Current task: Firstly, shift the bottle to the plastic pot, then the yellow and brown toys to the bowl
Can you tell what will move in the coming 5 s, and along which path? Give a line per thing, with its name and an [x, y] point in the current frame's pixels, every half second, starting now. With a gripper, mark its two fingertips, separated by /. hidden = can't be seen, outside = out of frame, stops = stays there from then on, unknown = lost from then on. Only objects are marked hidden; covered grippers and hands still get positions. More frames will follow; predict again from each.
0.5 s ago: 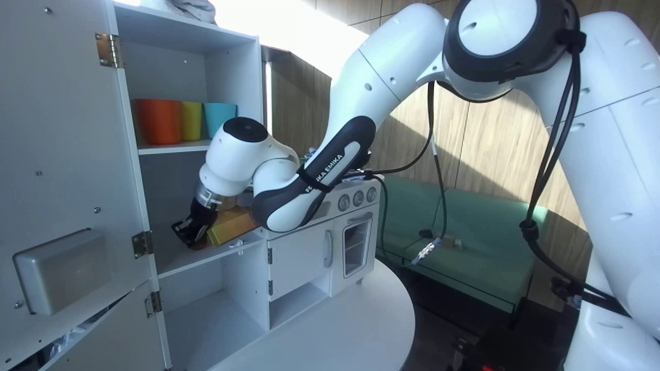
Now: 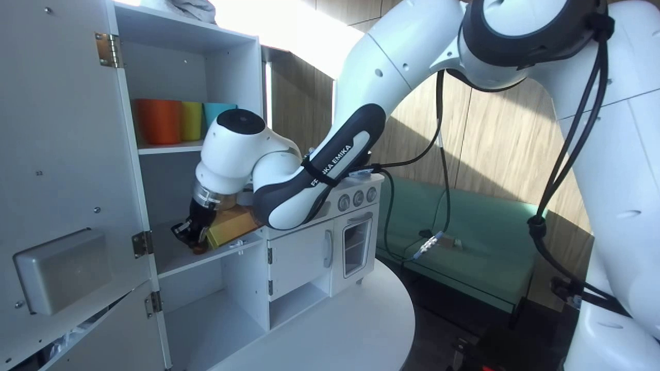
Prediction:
brown toy: [199, 246] [224, 229] [250, 210] [280, 175] [310, 141] [323, 125] [301, 148] [288, 164] hidden hidden hidden
gripper: [200, 243]/[193, 245] [216, 234]/[209, 236] [258, 206]/[251, 207] [309, 151]/[302, 152] [336, 116]/[330, 115] [325, 126]/[320, 126] [303, 151]/[298, 151] [283, 168]/[278, 168] [278, 163]/[264, 163] [291, 161]/[265, 161] [313, 158]/[281, 161]

